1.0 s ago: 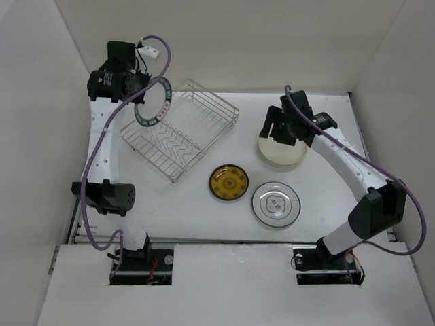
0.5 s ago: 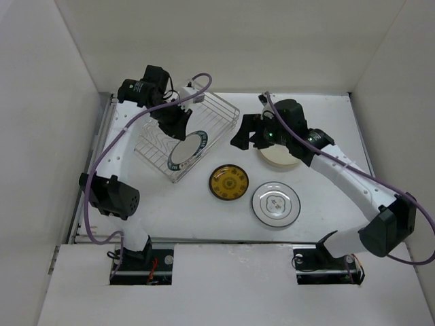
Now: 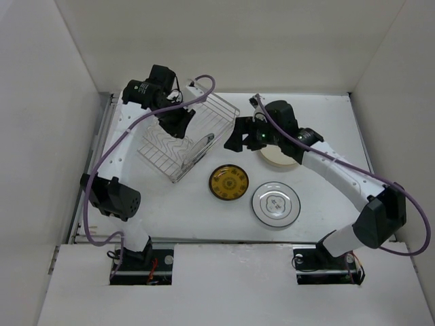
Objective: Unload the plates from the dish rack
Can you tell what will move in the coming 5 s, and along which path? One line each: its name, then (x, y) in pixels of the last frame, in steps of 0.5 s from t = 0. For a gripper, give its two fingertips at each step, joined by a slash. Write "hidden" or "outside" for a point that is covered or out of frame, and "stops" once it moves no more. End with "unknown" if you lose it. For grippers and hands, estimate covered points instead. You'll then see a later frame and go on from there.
white plate with green lettered rim: (198, 151) (196, 151) (192, 145) (194, 118) (213, 142) (217, 150) (220, 152) (239, 158) (266, 191) (274, 201) (270, 206)
robot's left gripper: (180, 133)/(185, 137) (178, 134)/(196, 151) (186, 141)/(188, 143) (183, 113)/(186, 115) (215, 141)/(216, 143) (213, 145)/(214, 147) (216, 145)/(217, 147) (203, 140)/(216, 154) (167, 118)/(192, 131) stops
robot's right gripper: (225, 145)/(241, 142) (230, 140)/(247, 137) (234, 139)/(252, 137) (235, 137)/(253, 134) (234, 150)/(245, 145) (241, 152)/(241, 152) (236, 152)/(241, 150) (238, 153)/(238, 153) (282, 200)/(283, 200) (286, 207)/(287, 207) (278, 206)/(299, 216)

